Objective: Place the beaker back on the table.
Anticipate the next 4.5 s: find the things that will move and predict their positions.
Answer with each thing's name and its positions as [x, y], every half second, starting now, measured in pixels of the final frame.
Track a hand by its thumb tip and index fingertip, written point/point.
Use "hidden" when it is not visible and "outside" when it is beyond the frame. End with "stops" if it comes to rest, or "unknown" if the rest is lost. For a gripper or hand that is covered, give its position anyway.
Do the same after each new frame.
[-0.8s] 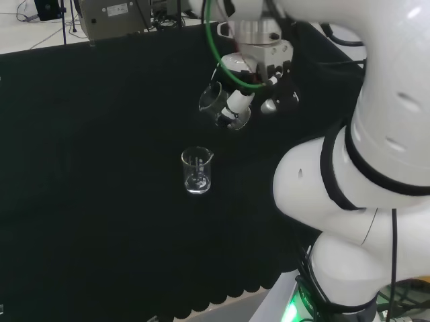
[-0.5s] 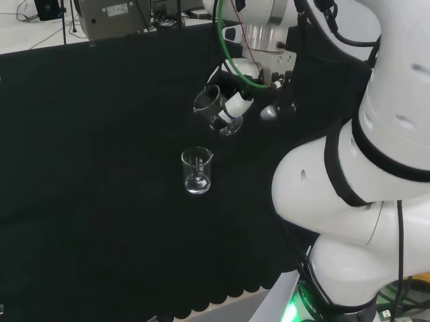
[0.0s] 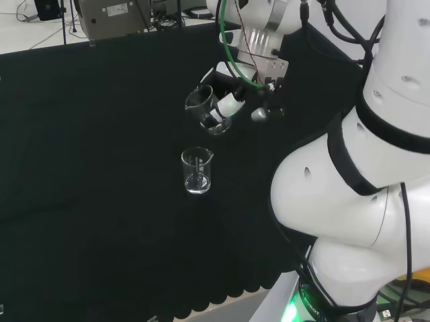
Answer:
clear glass beaker: [208, 110] [200, 101] [196, 104] [189, 113] [187, 118] [188, 120] [194, 120] [200, 120] stops
white and black robot hand: [206, 123]/[198, 95] [196, 112]/[191, 85] [191, 114]/[188, 88] [186, 122]/[181, 98] [185, 127]/[181, 103] [186, 128]/[181, 105] [194, 130]/[187, 104] [200, 131]/[191, 104] [202, 128]/[189, 101] [202, 122]/[191, 95]

